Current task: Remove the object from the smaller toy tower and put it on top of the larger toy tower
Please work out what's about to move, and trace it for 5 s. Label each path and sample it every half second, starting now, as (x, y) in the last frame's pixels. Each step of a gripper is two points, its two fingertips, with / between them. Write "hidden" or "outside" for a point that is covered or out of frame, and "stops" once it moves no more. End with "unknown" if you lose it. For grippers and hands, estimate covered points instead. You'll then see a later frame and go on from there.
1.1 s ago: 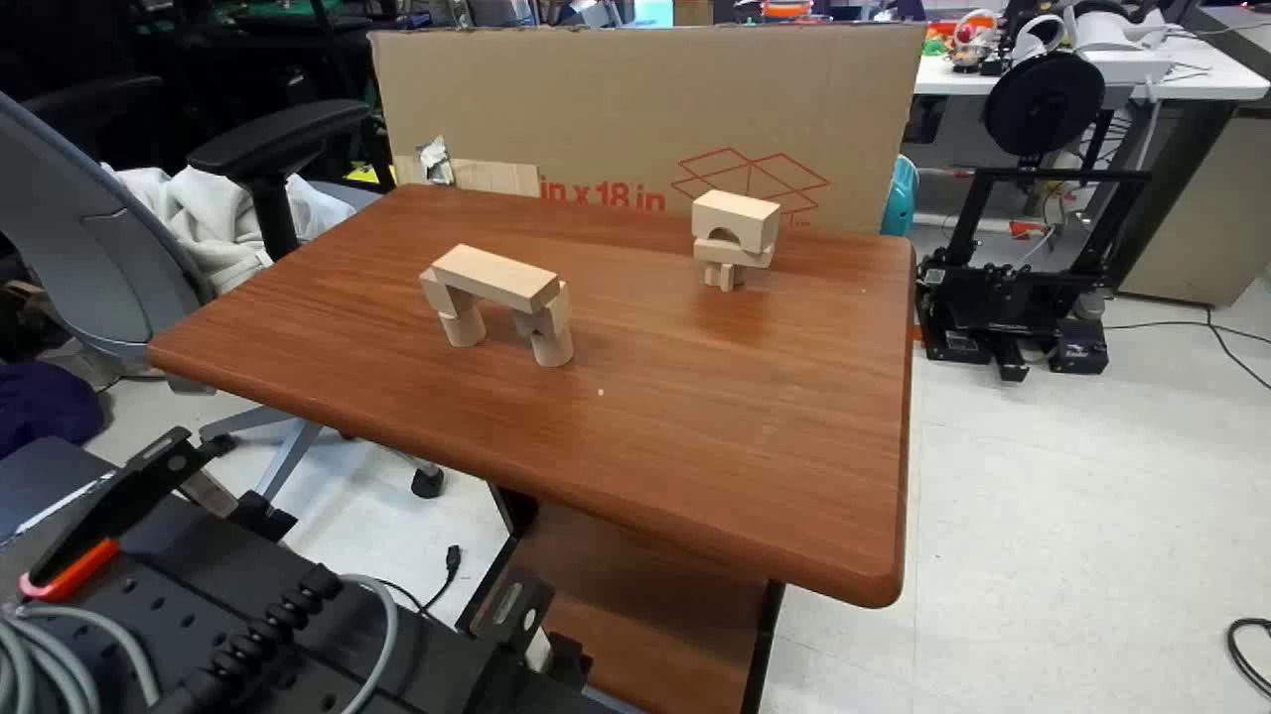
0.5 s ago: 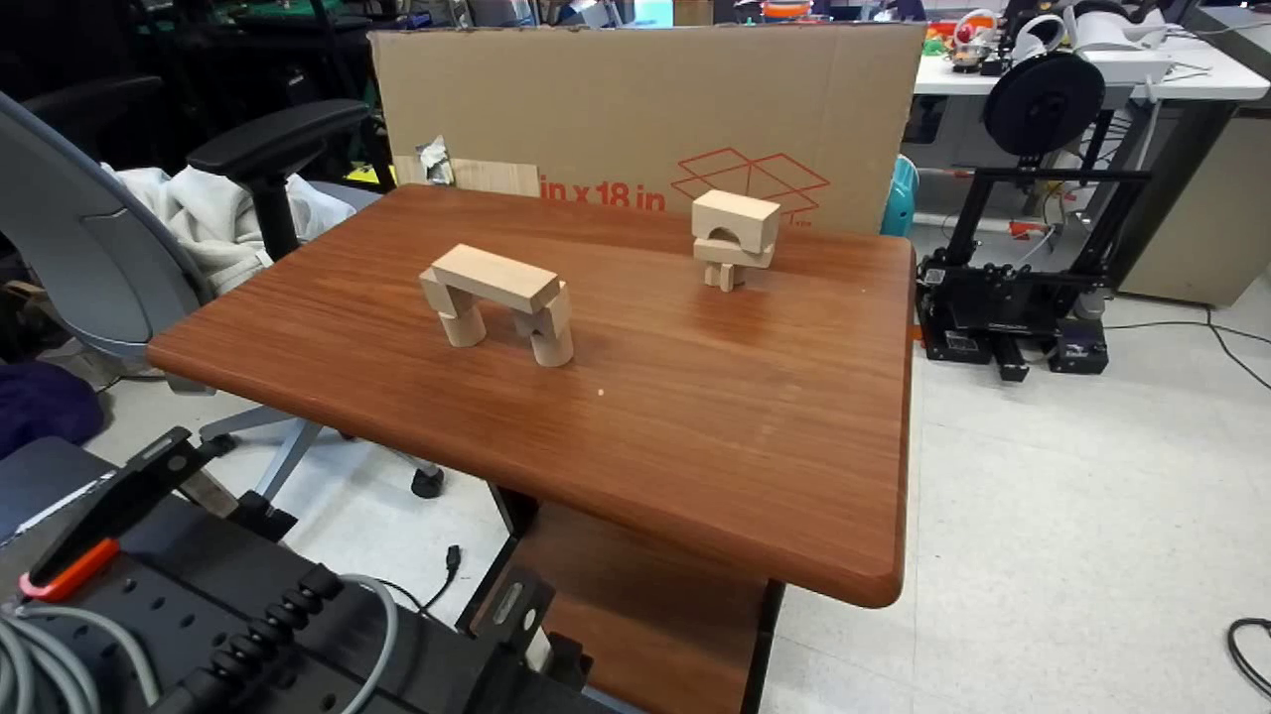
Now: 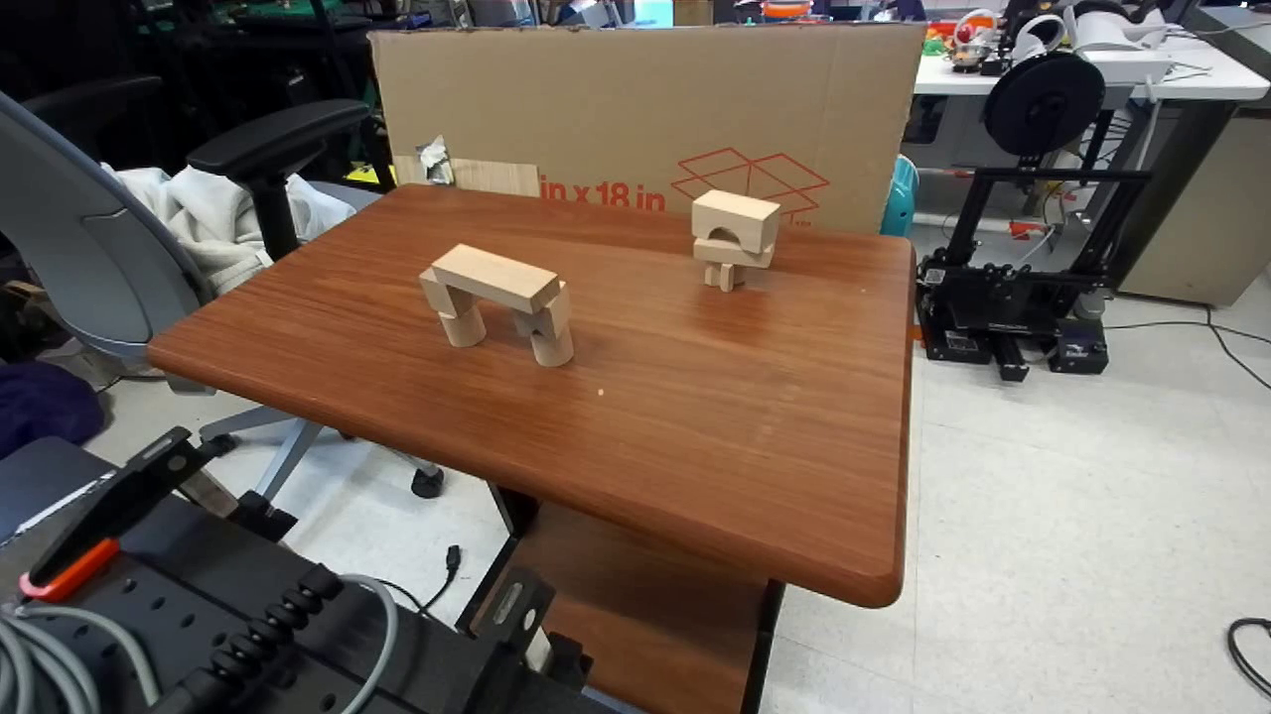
gripper: outside outside outside outside outside (713, 33)/(588, 14) (740, 105)/(630, 82) (759, 142)/(651, 121) (783, 187)/(677, 164) (783, 218)/(682, 194) (769, 232)/(698, 216)

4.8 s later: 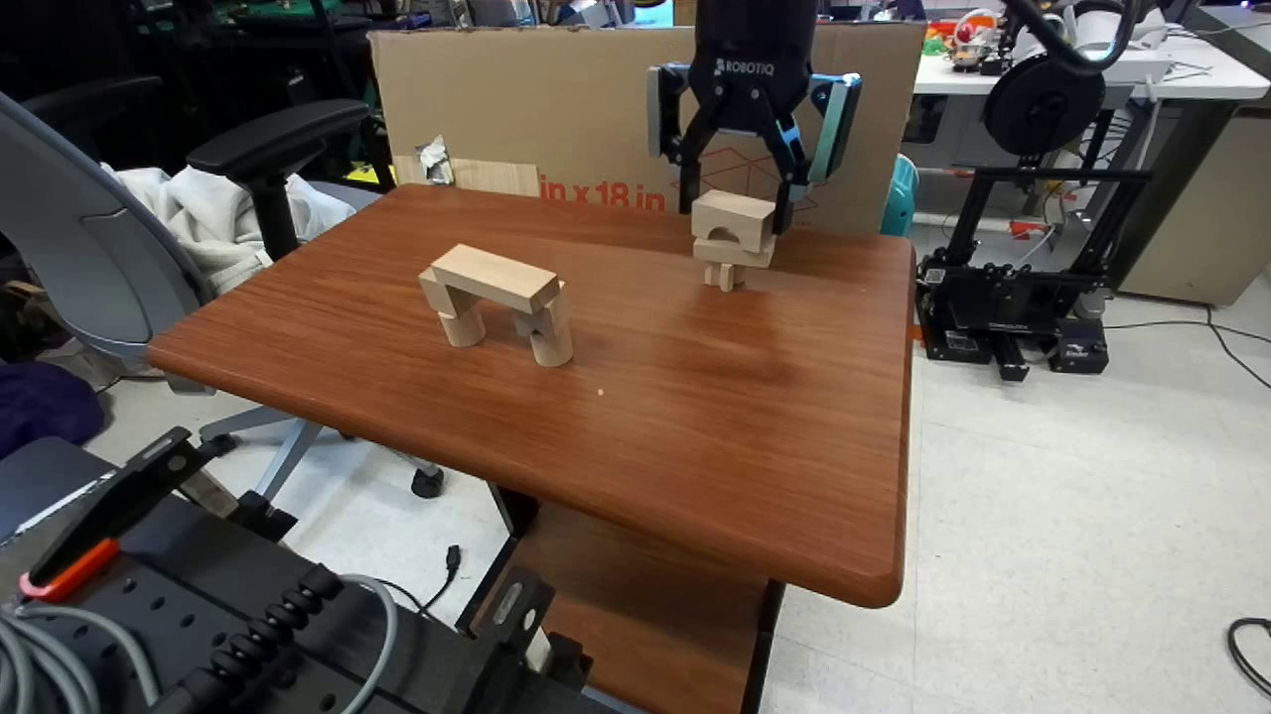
wooden arch block: (735, 220) (718, 213) (683, 199) (602, 167) (533, 157) (505, 182) (477, 207) (462, 222) (474, 229) (487, 245) (490, 246)
gripper: (775, 231)/(689, 211) (767, 228)/(696, 212) (726, 217)/(650, 208) (647, 164)/(565, 159) (574, 176)/(491, 161) (535, 206)/(454, 187) (505, 238)/(425, 215) (508, 239)/(431, 215) (515, 250)/(442, 224) (531, 263)/(451, 233) (540, 244)/(438, 213)

